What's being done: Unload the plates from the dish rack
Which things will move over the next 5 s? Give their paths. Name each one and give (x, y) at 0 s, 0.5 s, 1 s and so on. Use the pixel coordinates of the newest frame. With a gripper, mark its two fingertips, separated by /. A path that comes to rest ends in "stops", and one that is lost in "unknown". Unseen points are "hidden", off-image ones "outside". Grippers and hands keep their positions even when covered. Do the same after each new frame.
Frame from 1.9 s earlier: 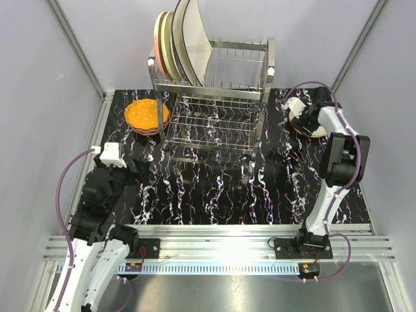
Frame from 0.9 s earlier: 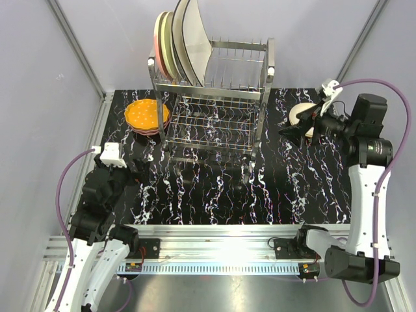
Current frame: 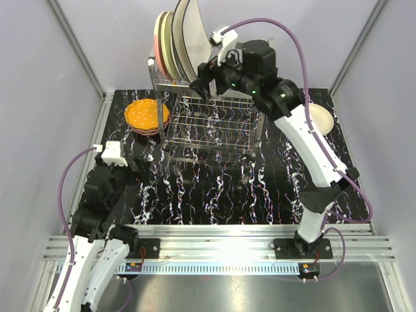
white square plate with dark rim: (196, 40) (196, 40) (196, 40) (196, 40) (197, 39) (199, 38) (198, 38) (199, 37) (200, 37) (204, 37) (205, 38)
robot's right gripper: (190, 85)/(208, 71) (188, 68)/(205, 58) (184, 63)/(196, 55) (186, 57)/(191, 54) (186, 52)/(191, 49) (189, 46)/(193, 44) (188, 45)/(192, 43) (188, 40)/(192, 38) (190, 27)/(193, 26) (194, 12)/(194, 12) (190, 16)/(197, 14)

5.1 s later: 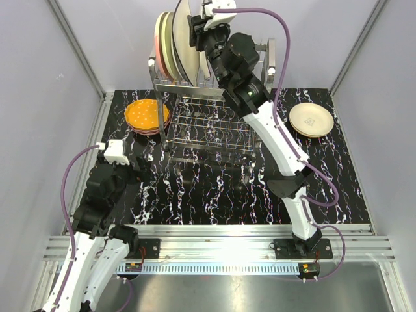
robot's right gripper: (188, 17)/(203, 13) (189, 30)/(214, 24) (194, 40)/(213, 36) (195, 45)/(206, 42) (196, 42)/(207, 39) (198, 36)/(209, 33) (196, 38)/(208, 35) (196, 39)/(208, 36) (191, 43)/(207, 39) (193, 44)/(202, 43) (197, 44)/(202, 44)

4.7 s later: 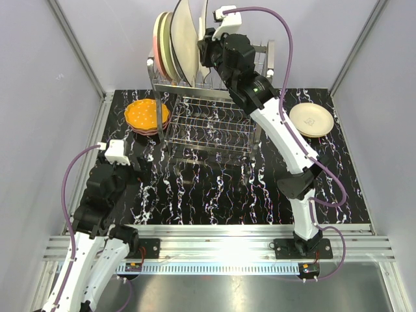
white square plate with dark rim: (204, 39) (204, 39) (204, 39) (206, 39) (207, 38) (207, 37) (207, 37) (208, 36) (209, 36) (210, 35) (212, 31)
robot's right gripper: (198, 44)/(202, 43) (193, 46)/(202, 45) (197, 51)/(203, 50) (200, 48)/(205, 47) (202, 41)/(206, 40) (205, 37)/(208, 37) (206, 35)/(208, 34) (213, 30)/(214, 30) (215, 30)/(216, 30) (214, 30)/(216, 30) (215, 26)/(216, 26)

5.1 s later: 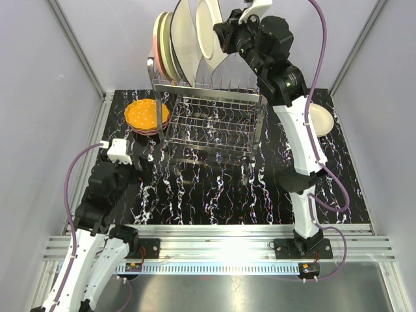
white square plate with dark rim: (212, 30) (215, 27) (216, 27) (218, 24) (223, 24) (234, 30) (245, 78) (235, 118) (216, 140) (201, 151) (198, 162)
robot's left gripper: (128, 161)/(152, 162) (129, 161)/(153, 162) (129, 161)/(153, 163) (130, 160)/(154, 163) (133, 160)/(156, 161) (154, 149)/(167, 145) (165, 144)/(163, 133) (176, 141)/(175, 132) (194, 154)/(197, 148) (192, 151)/(192, 151) (188, 165)/(188, 164)
robot's right gripper: (216, 25)/(217, 25) (219, 22)/(221, 22) (218, 27)/(219, 26) (219, 28)/(221, 27) (212, 35)/(214, 34) (239, 49)/(240, 47) (262, 106)/(263, 105) (246, 147)/(246, 146) (232, 163)/(231, 162) (225, 171)/(224, 168) (243, 181)/(235, 168)

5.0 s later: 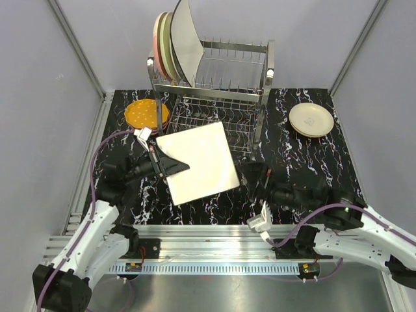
white square plate with dark rim: (198, 163) (193, 184) (199, 184) stops
robot's left gripper: (188, 165)/(188, 165) (184, 184)/(185, 184) (190, 183)/(191, 183) (187, 185)/(198, 179) (163, 175)/(181, 171) (132, 158)/(155, 155) (113, 135)/(139, 134) (152, 94)/(174, 90) (176, 71)/(191, 67) (180, 66)/(190, 63) (182, 66)/(188, 65)
robot's right gripper: (246, 179)/(238, 165) (263, 163)/(267, 137) (259, 166)/(269, 139) (250, 164)/(263, 138) (241, 149)/(259, 126) (248, 135)/(265, 113) (290, 129)/(312, 123) (282, 145)/(300, 143) stops

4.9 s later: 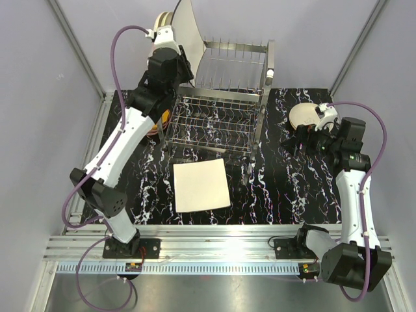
white square plate with dark rim: (188, 39) (190, 38) (192, 37) (195, 34) (196, 29) (197, 26) (195, 23) (189, 18) (192, 22) (186, 38) (186, 67)
robot's left gripper: (181, 64)/(187, 63) (184, 65)/(185, 65) (184, 64)/(184, 64) (185, 63)/(185, 63) (184, 57)/(184, 57) (185, 53)/(185, 53) (183, 49)/(183, 49) (180, 44)/(180, 44) (184, 48)/(184, 48) (174, 50)/(174, 50) (177, 101)/(177, 101)

